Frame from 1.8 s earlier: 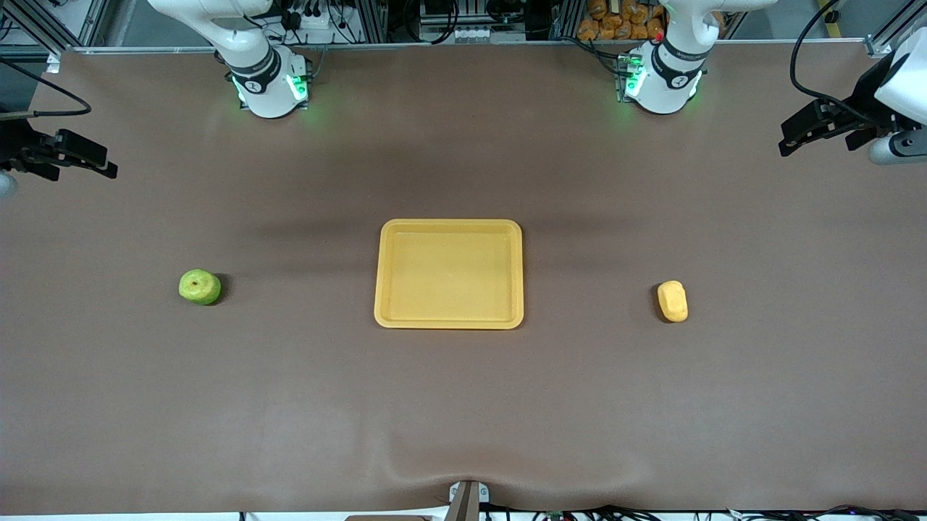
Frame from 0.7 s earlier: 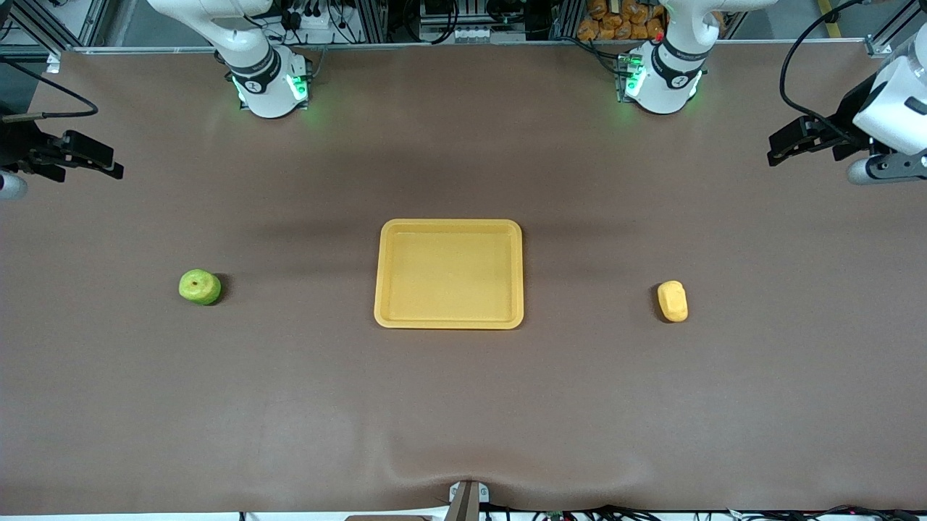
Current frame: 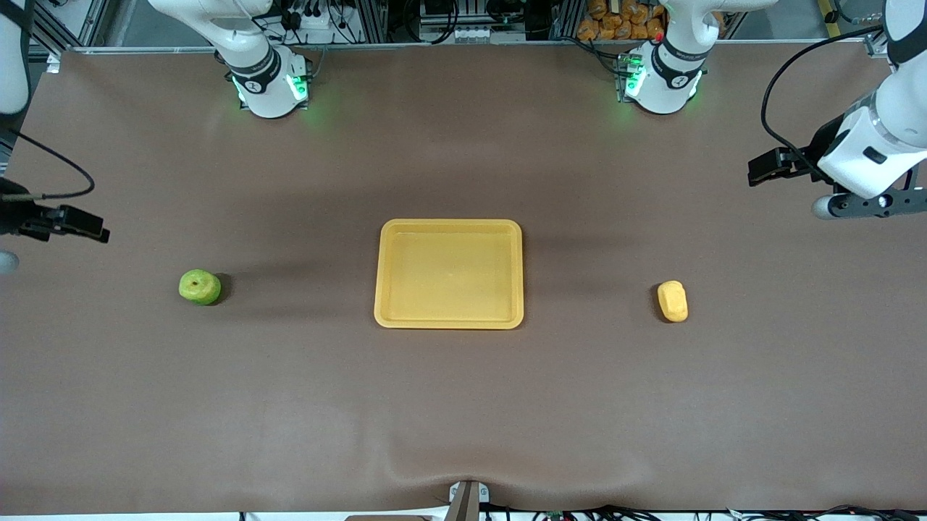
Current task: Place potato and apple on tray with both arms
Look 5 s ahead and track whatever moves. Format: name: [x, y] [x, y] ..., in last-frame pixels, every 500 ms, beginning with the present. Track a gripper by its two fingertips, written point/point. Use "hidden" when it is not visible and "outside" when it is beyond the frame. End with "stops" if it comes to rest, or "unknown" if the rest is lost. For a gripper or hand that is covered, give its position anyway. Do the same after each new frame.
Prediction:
green apple: [200, 287] [200, 287] [200, 287] [200, 287] [200, 287] [200, 287] [200, 287] [199, 287] [199, 288] [193, 296] [185, 310]
robot's left gripper: [757, 185]/[816, 180] [747, 207]/[804, 203] [733, 230]/[787, 226] [713, 249]/[763, 246] [700, 267]/[746, 265] [693, 283]/[737, 277] [693, 292]/[735, 284] [682, 303]/[721, 295] [674, 304]/[709, 296] [667, 309]/[699, 301] [667, 311]/[687, 306]
robot's right gripper: [52, 236]/[106, 237] [53, 271]/[101, 277] [76, 290]/[122, 294] [108, 305]/[153, 301] [134, 321]/[177, 306] [160, 313]/[198, 299] [172, 300]/[207, 288] [176, 294]/[210, 283] [182, 291]/[211, 282] [179, 295]/[209, 284] [164, 318]/[196, 301]

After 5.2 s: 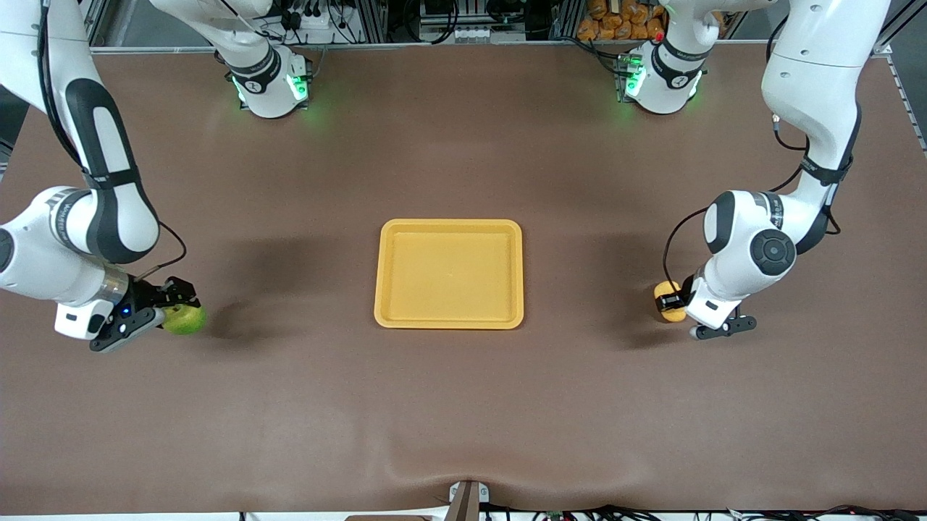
green apple: [183, 316] [214, 321] [262, 315] [316, 301] [370, 280] [382, 274] [389, 270] [398, 268] [408, 265] stops
yellow potato: [669, 301] [656, 301] [641, 302] [613, 299] [577, 292] hidden hidden hidden hidden hidden [500, 275]
robot's left gripper: [664, 310]/[684, 306] [654, 312]/[673, 309] [634, 312]/[655, 310] [605, 308]/[627, 308] [568, 297]/[591, 300] [532, 284]/[553, 286] [501, 276]/[522, 277] [491, 278]/[512, 278] [490, 278]/[511, 280] [488, 280]/[515, 282] [497, 289]/[538, 290]
robot's right gripper: [164, 323]/[196, 304] [206, 335]/[238, 312] [252, 332]/[273, 298] [309, 319]/[312, 282] [372, 293]/[365, 257] [378, 293]/[372, 259] [385, 286]/[382, 253] [396, 280]/[393, 250] [404, 276]/[400, 246] [409, 278]/[404, 244] [396, 275]/[392, 239]

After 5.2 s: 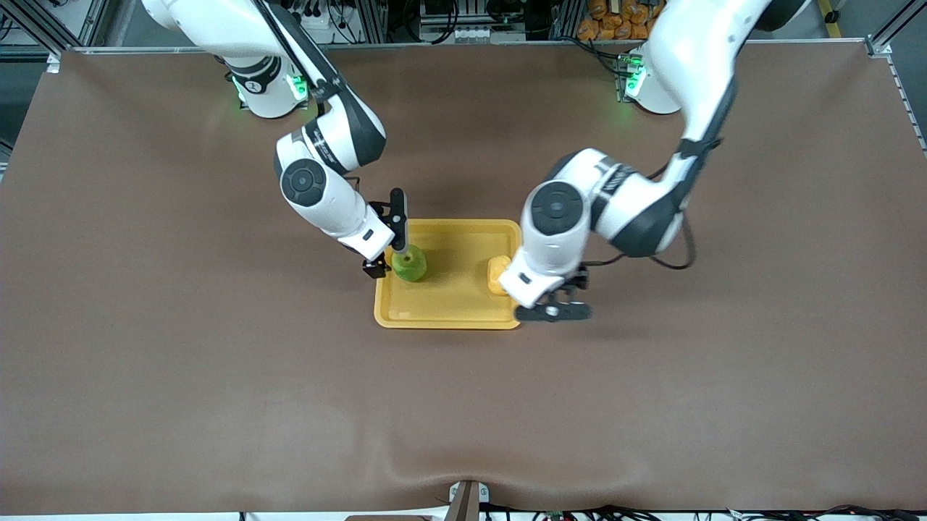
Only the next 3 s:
robot's left gripper: [525, 295]/[570, 293] [629, 306]/[681, 298] [697, 284]/[757, 280] [744, 242]/[805, 238] [773, 202]/[836, 196] [780, 180]/[843, 173] [771, 157]/[834, 151]
robot's right gripper: [386, 267]/[385, 229] [329, 262]/[342, 222] [246, 290]/[281, 257] [161, 294]/[208, 278] [135, 262]/[182, 264] [80, 225]/[130, 229] [62, 196]/[117, 196]

